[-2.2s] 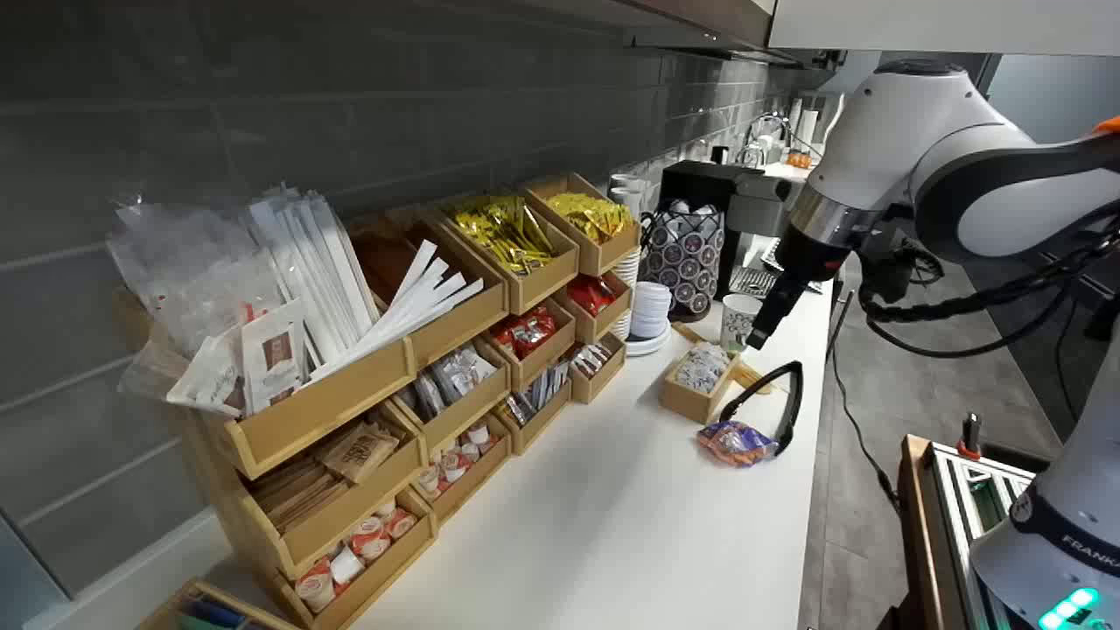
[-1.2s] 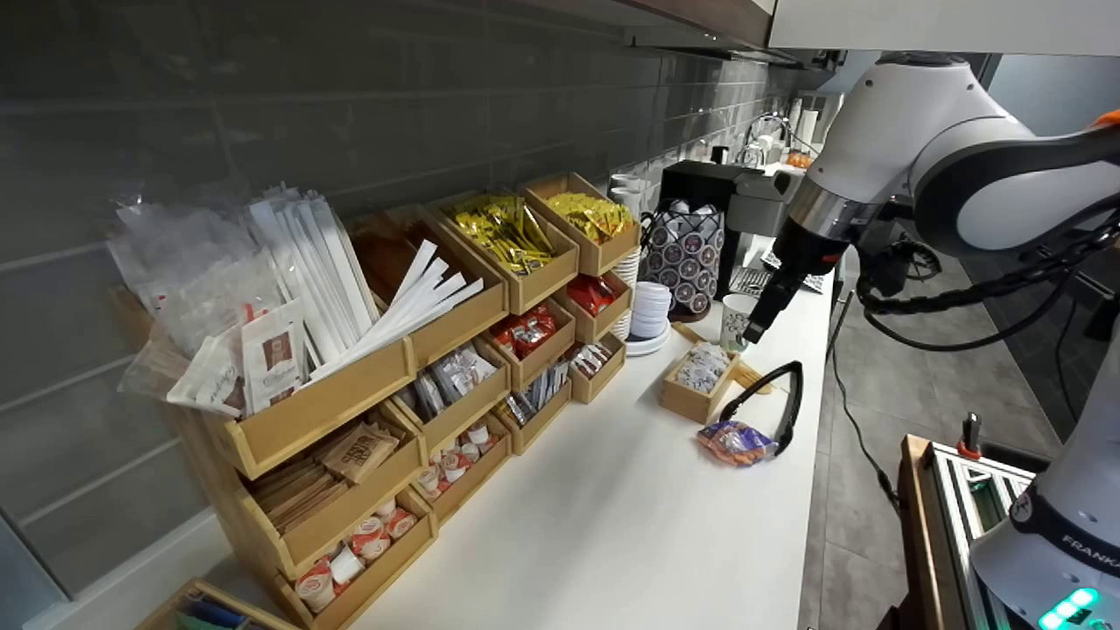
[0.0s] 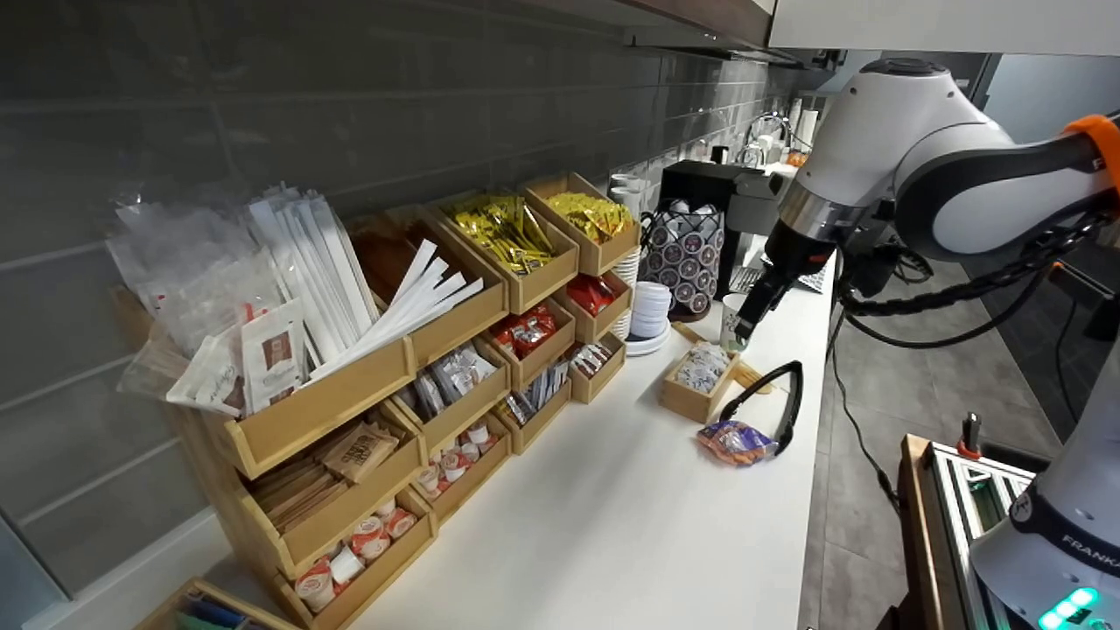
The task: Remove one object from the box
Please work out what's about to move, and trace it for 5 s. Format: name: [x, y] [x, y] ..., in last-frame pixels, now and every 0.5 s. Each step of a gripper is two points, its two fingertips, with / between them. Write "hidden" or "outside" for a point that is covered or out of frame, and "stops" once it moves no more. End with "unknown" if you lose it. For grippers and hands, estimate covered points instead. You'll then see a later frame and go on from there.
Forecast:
gripper: [766, 307]/[742, 334] [761, 309]/[736, 336] [758, 316]/[728, 338] [742, 348]/[709, 362] [719, 357]/[687, 369] [716, 359]/[685, 372] [714, 360]/[684, 373] [709, 360]/[680, 374] [706, 361]/[678, 376] [710, 359]/[683, 375] [716, 360]/[689, 377]

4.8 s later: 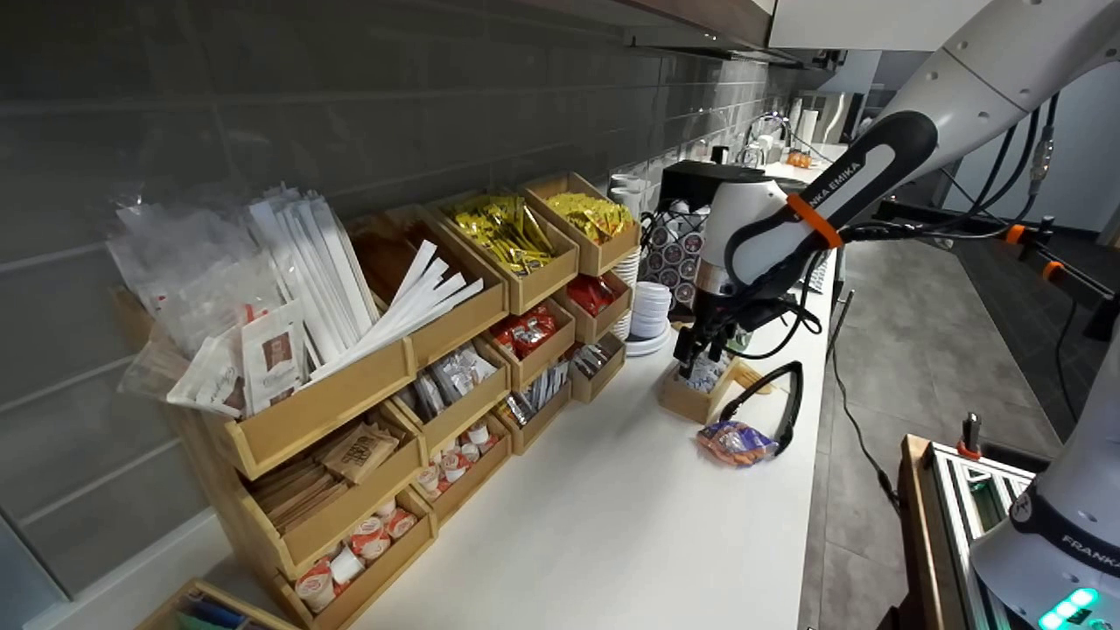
gripper: [712, 359]/[685, 376] [716, 361]/[691, 376] [710, 362]/[691, 374] [711, 364]/[695, 374] [713, 366]/[701, 374] [710, 369]/[706, 372] [711, 368]/[704, 372] [708, 371]/[708, 371] [708, 362]/[708, 362] [712, 352]/[712, 353] [712, 348]/[712, 349]

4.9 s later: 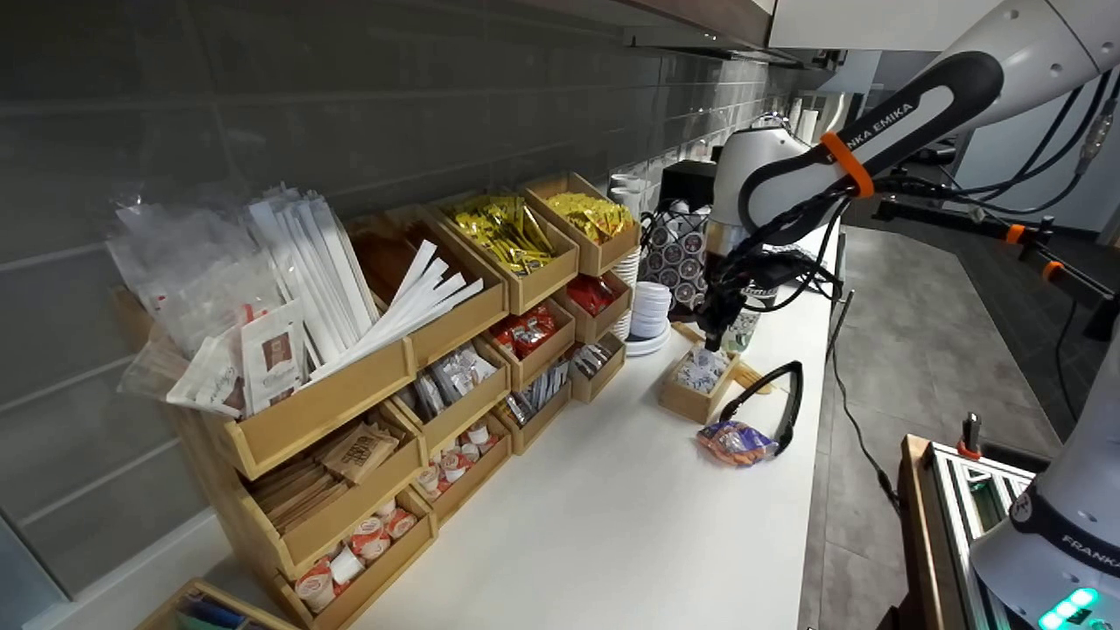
gripper: [712, 349]/[712, 349] [713, 349]/[712, 350] [716, 351]/[711, 354] [727, 350]/[708, 363] [731, 359]/[714, 373] [727, 373]/[721, 377] [728, 376]/[722, 381] [728, 376]/[722, 381] [724, 379]/[724, 379] [718, 364]/[717, 364] [718, 355]/[713, 359]

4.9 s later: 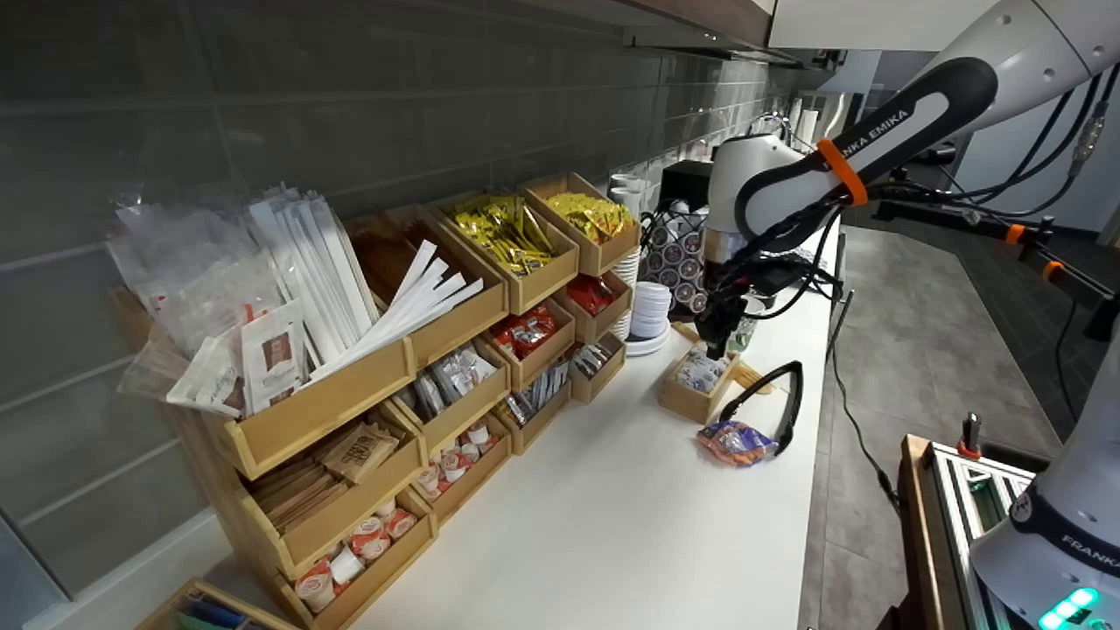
gripper: [717, 355]/[714, 358] [726, 358]/[709, 372] [724, 366]/[705, 382] [709, 378]/[703, 383] [708, 375]/[696, 384] [702, 379]/[697, 383] [702, 371]/[688, 381] [693, 375]/[693, 376] [694, 371]/[690, 373] [702, 359]/[685, 373] [705, 365]/[691, 377]

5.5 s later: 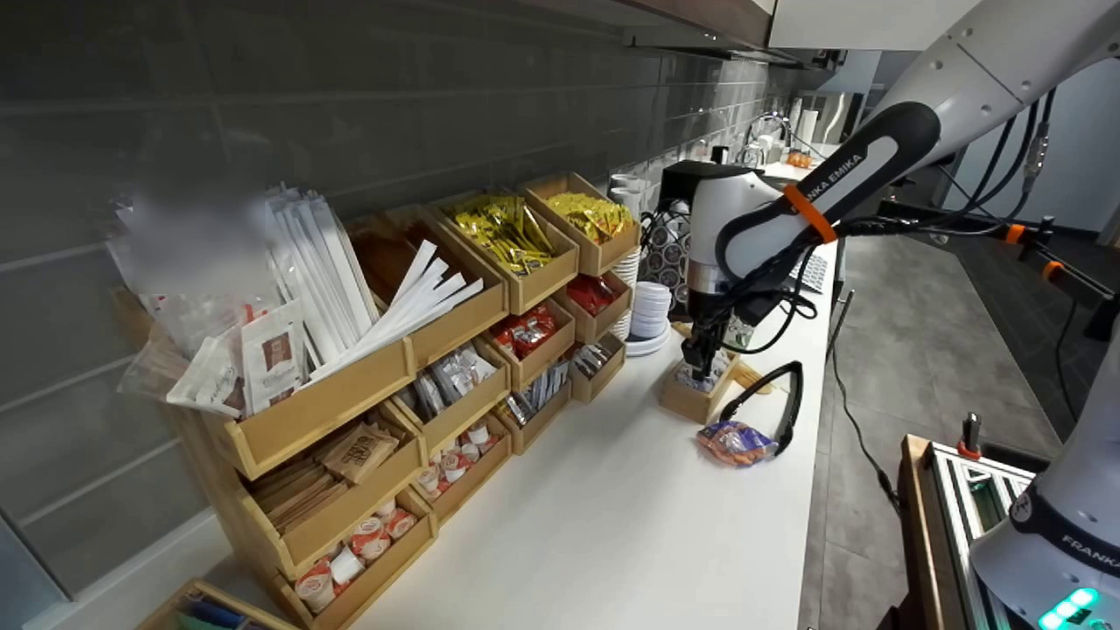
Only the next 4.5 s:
small white packet: [698, 378] [698, 376] [698, 374] [698, 374] [699, 373] [701, 370] [704, 366] [708, 380] [717, 425] [712, 474]
gripper: [704, 373]/[698, 379] [702, 376]/[702, 376] [700, 366]/[698, 368] [701, 368]/[700, 368] [702, 368]/[701, 368] [702, 368]/[702, 368] [704, 356]/[704, 357] [711, 371]/[711, 371] [721, 421]/[721, 421] [724, 443]/[720, 451]

